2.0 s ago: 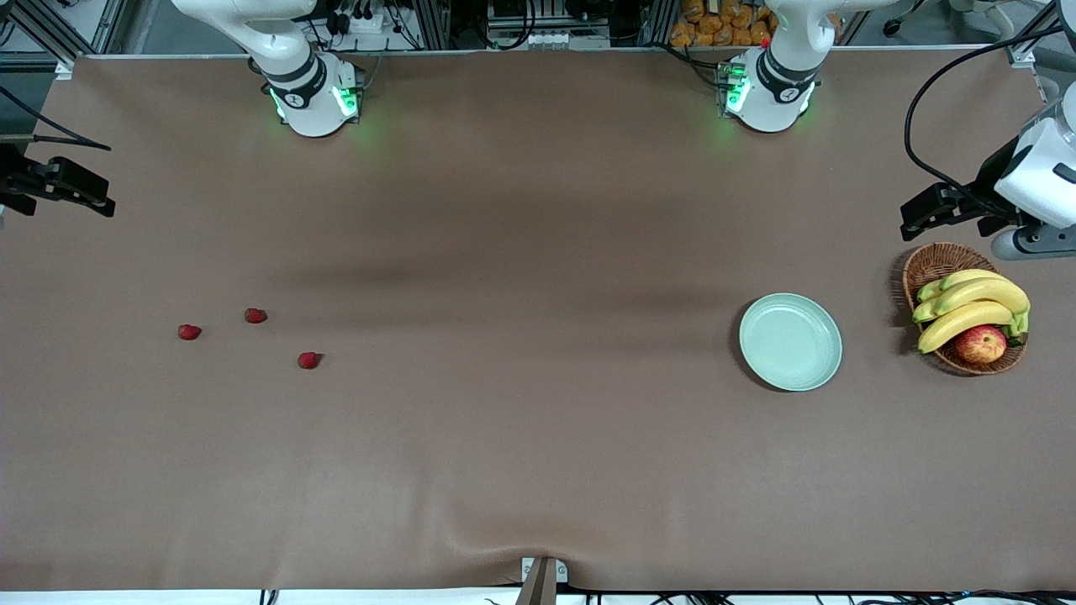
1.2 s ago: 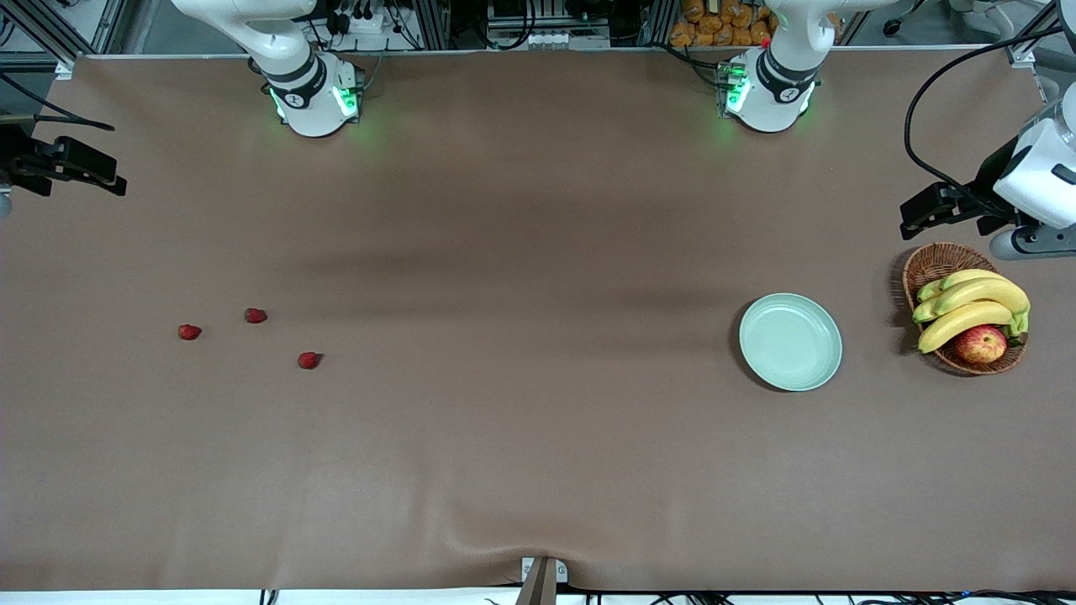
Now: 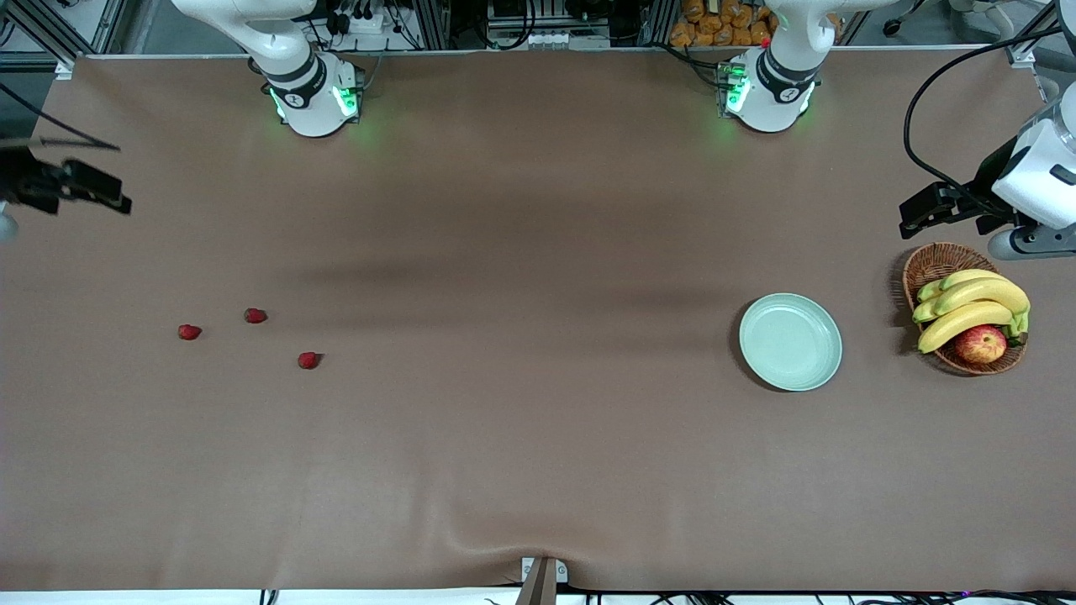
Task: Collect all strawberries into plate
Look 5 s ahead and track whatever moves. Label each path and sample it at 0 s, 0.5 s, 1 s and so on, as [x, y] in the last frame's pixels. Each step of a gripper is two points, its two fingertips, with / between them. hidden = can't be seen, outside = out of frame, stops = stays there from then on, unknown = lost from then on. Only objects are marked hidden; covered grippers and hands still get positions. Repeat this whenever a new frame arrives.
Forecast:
red strawberry: [256, 314] [256, 314] [256, 314] [256, 314] [256, 314] [256, 315] [257, 319] [260, 357] [395, 329] hidden hidden
robot's right gripper: [61, 208]/[128, 207] [148, 304]/[203, 304] [212, 324]/[257, 324] [218, 317]/[260, 316] [227, 314]/[267, 312] [242, 311]/[265, 309] [246, 314]/[260, 312] [243, 358]/[259, 356] [390, 338]/[405, 334] [491, 310]/[505, 304] [522, 312]/[535, 305]

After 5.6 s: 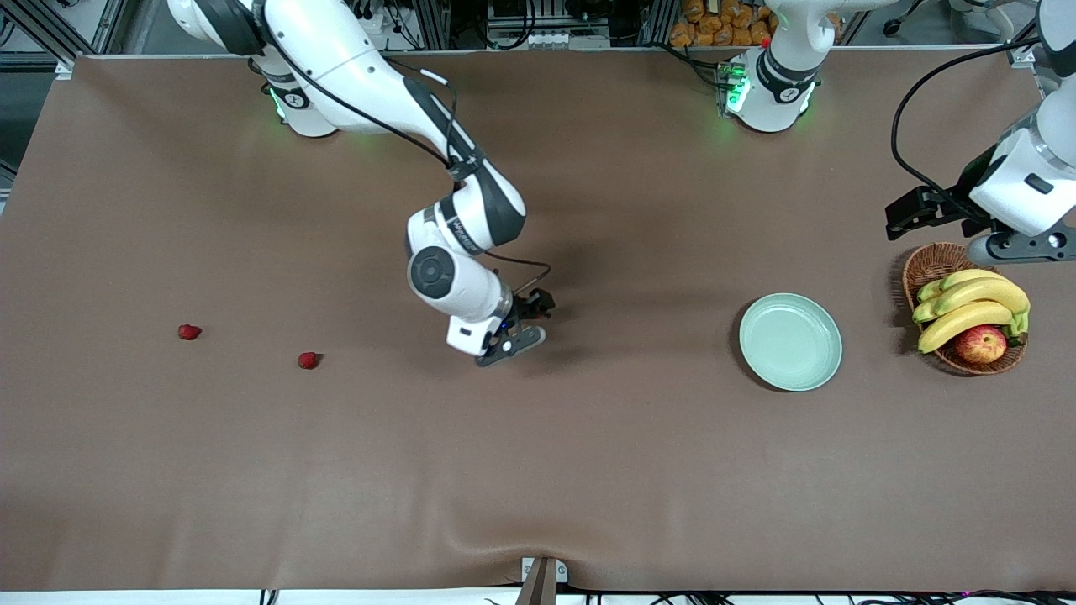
red strawberry: [309, 360] [309, 360] hidden [309, 360] hidden hidden hidden [309, 383] hidden hidden hidden
robot's left gripper: [891, 235]/[961, 231] [837, 249]/[903, 249] [657, 283]/[711, 270] [545, 305]/[579, 274] [523, 319]/[543, 283] [523, 320]/[539, 288] [529, 320]/[542, 294] [531, 316]/[537, 304] [587, 336]/[595, 323] [738, 333]/[752, 323] [823, 335]/[837, 328]
robot's right gripper: [510, 332]/[547, 313] [412, 366]/[455, 354] [303, 375]/[349, 368] [278, 375]/[323, 371] [272, 365]/[315, 363] [282, 359]/[319, 357] [296, 358]/[315, 356] [300, 369]/[315, 368] [341, 380]/[356, 378] [461, 330]/[476, 327] [512, 316]/[534, 309]

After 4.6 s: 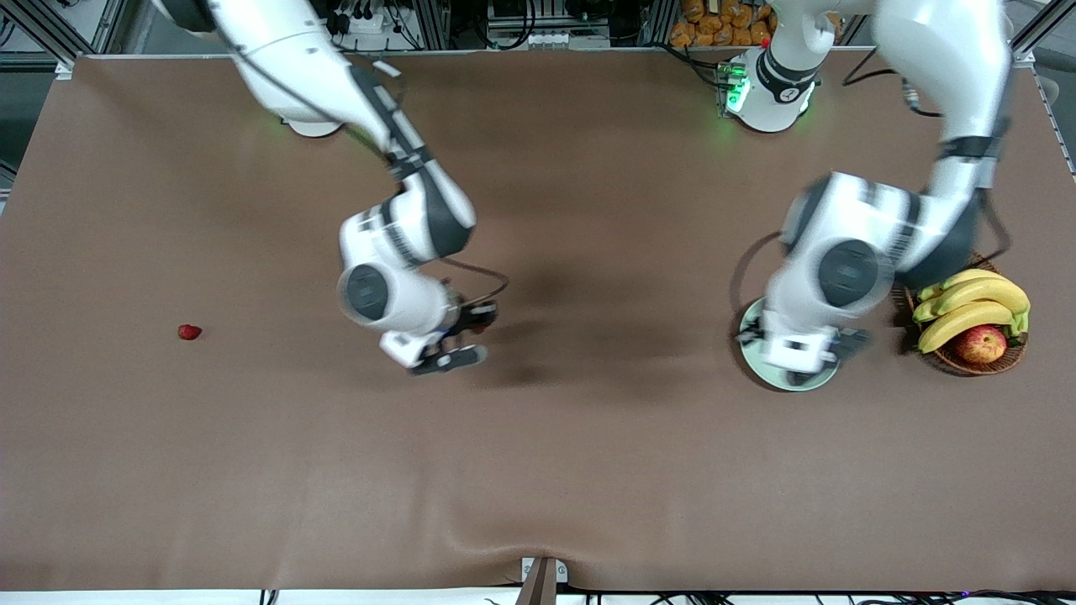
red strawberry: [188, 331] [188, 331] [188, 331] [188, 331] [188, 331] [188, 331] hidden [190, 333] [256, 345] [327, 358] [401, 352]
robot's left gripper: [756, 333]/[770, 323] [818, 338]/[831, 331] [788, 349]/[809, 339] [717, 340]/[760, 317] [556, 319]/[589, 286] [511, 325]/[535, 292] [511, 323]/[531, 295] [516, 318]/[526, 305] [539, 324]/[549, 312] [647, 344]/[661, 331] [759, 343]/[775, 333]
robot's right gripper: [473, 325]/[488, 321] [511, 317]/[535, 309] [482, 344]/[524, 335] [305, 362]/[351, 366] [178, 367]/[225, 358] [164, 366]/[205, 351] [172, 346]/[208, 329] [175, 335]/[200, 322] [184, 336]/[198, 329] [272, 378]/[287, 371] [433, 333]/[448, 327]

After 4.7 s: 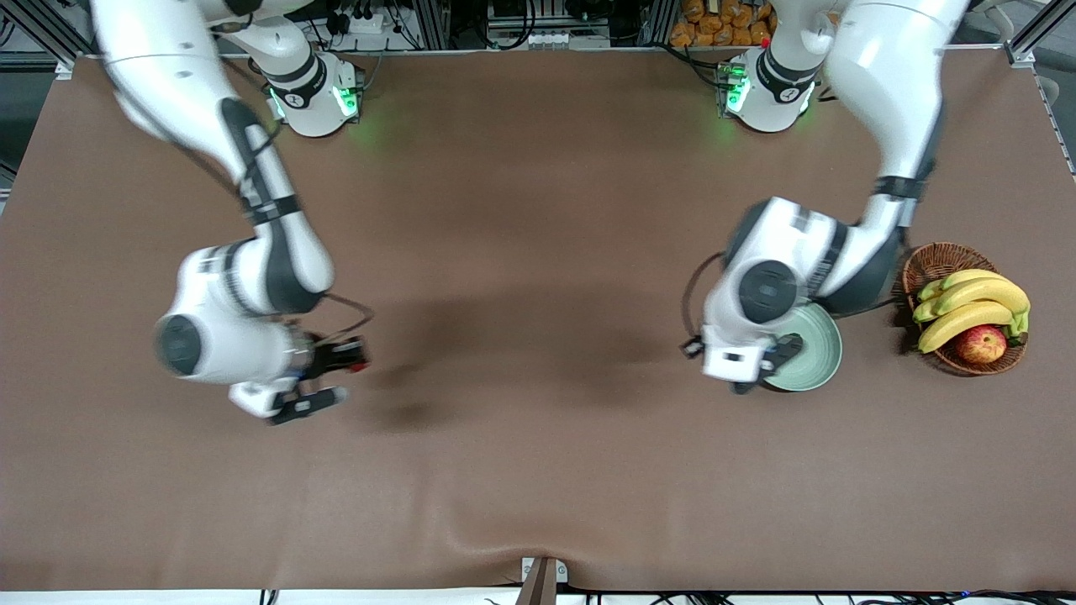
red strawberry: [356, 363] [433, 344] [489, 329] hidden [493, 333] hidden hidden hidden hidden hidden hidden
robot's left gripper: [700, 343]/[716, 331] [768, 349]/[784, 340] [758, 357]/[781, 345] [713, 348]/[755, 325] [568, 320]/[603, 291] [507, 338]/[533, 306] [486, 338]/[507, 309] [487, 339]/[500, 320] [504, 347]/[512, 336] [641, 340]/[655, 331] [761, 331]/[776, 325]
robot's right gripper: [345, 365]/[361, 359] [463, 327]/[477, 321] [483, 329]/[498, 323] [455, 349]/[491, 335] [292, 318]/[342, 302] [123, 258]/[187, 248] [23, 203]/[92, 201] [26, 216]/[96, 214] [13, 211]/[89, 209] [27, 191]/[100, 190] [28, 185]/[99, 184]

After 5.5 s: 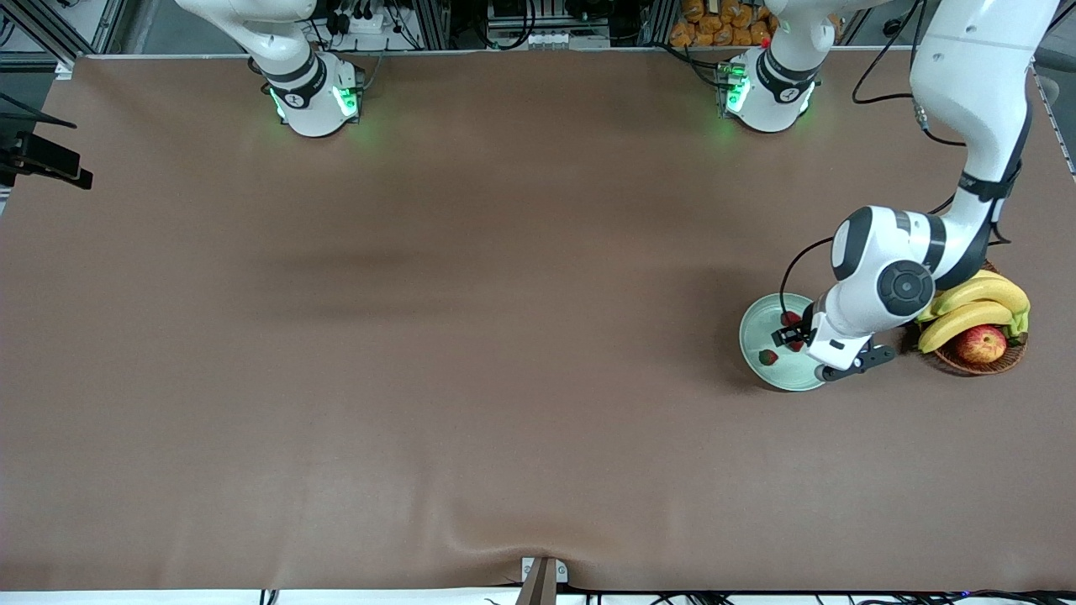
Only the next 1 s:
robot's left gripper: [782, 340]/[810, 330] [824, 310]/[880, 292] [862, 257]/[929, 242]

